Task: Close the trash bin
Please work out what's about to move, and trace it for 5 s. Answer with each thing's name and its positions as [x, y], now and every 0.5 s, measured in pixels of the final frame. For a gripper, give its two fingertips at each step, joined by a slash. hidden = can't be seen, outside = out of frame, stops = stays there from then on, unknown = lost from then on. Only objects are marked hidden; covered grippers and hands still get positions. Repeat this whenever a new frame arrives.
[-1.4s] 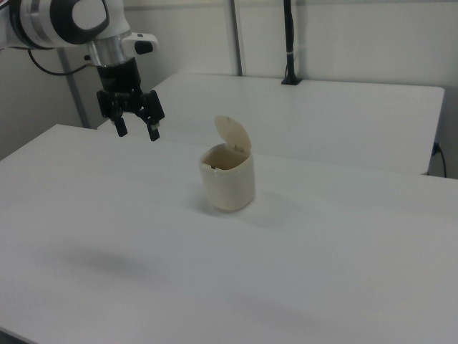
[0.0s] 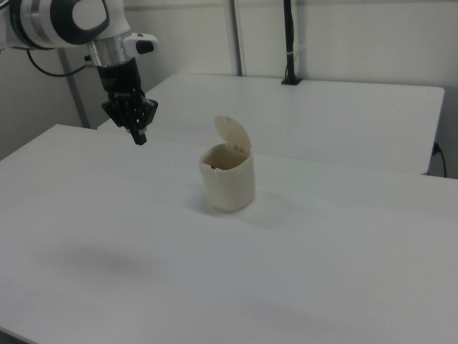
cream trash bin lid: [233, 133] [233, 133] [233, 133] [233, 133] [233, 133] [229, 145] [225, 155] stops
gripper: [144, 143]/[141, 143] [159, 136]/[158, 136] [198, 112]/[198, 112] [229, 95]/[228, 95] [239, 109]/[239, 109] [230, 140]/[229, 140] [219, 163]/[219, 163] [217, 164]/[217, 164] [213, 161]/[213, 161] [163, 138]/[163, 138] [137, 143]/[135, 143]

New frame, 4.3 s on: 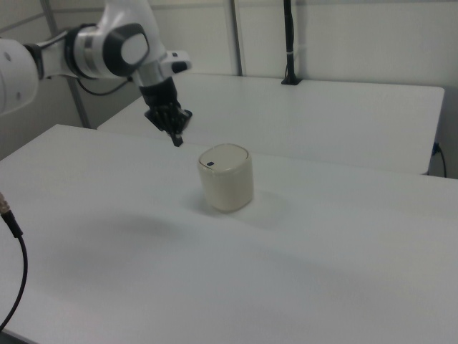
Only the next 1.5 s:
gripper: [181, 145]/[180, 145] [145, 137]/[144, 137] [137, 148]/[121, 146] [145, 143]/[116, 140]

